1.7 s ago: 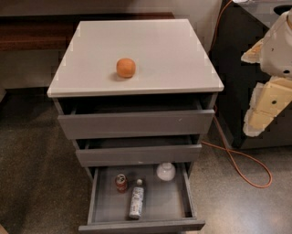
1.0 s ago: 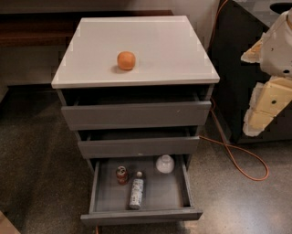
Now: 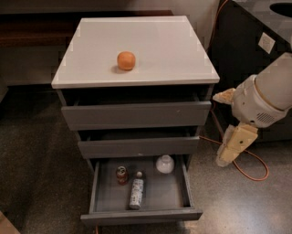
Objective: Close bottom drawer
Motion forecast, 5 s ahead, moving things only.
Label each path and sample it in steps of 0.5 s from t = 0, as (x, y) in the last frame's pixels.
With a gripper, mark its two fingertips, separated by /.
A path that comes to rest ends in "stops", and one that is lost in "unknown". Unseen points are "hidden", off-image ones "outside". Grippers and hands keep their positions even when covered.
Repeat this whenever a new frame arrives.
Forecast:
robot gripper: (214, 98)/(221, 165) (205, 116)/(211, 178) (196, 134)/(201, 191) (190, 145)/(193, 199) (185, 153)/(187, 206) (182, 159)/(185, 209) (177, 167)/(180, 216) (171, 175)/(173, 224) (165, 187)/(167, 228) (161, 201)/(162, 227) (158, 218)/(159, 223)

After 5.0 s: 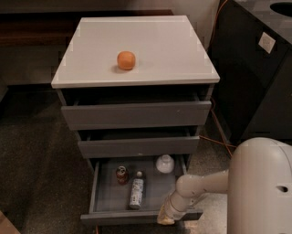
gray bottom drawer: (141, 192) (141, 192) (141, 192) (141, 191) (141, 188) (141, 185) (141, 182) (141, 179) (141, 175) (140, 171) (140, 166)
red soda can: (122, 175) (122, 175) (122, 175) (122, 174) (122, 172) (122, 169) (122, 166) (123, 163) (123, 159) (123, 155) (123, 150)
clear plastic bottle: (137, 191) (137, 191) (137, 190) (137, 189) (137, 187) (137, 184) (136, 180) (136, 176) (136, 173) (136, 168) (136, 163)
white bowl: (165, 164) (165, 164) (165, 164) (165, 163) (164, 161) (164, 158) (164, 155) (164, 152) (163, 149) hidden hidden
robot gripper: (158, 218)/(159, 223) (158, 222)/(159, 226) (157, 222)/(158, 227) (157, 221)/(158, 225) (158, 218)/(159, 222) (159, 213)/(160, 217) (161, 207)/(161, 210) (160, 202)/(161, 205) (160, 197)/(160, 201) (160, 191)/(160, 195) (160, 185)/(160, 189)

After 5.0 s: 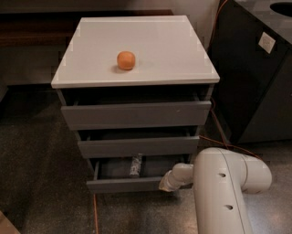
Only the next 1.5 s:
gray bottom drawer: (140, 166) (140, 163) (140, 159) (140, 157)
clear plastic bottle: (136, 163) (136, 159) (136, 155) (136, 153)
robot gripper: (160, 185)/(160, 189) (160, 181)/(161, 184) (161, 176)/(161, 180) (161, 173)/(162, 177)

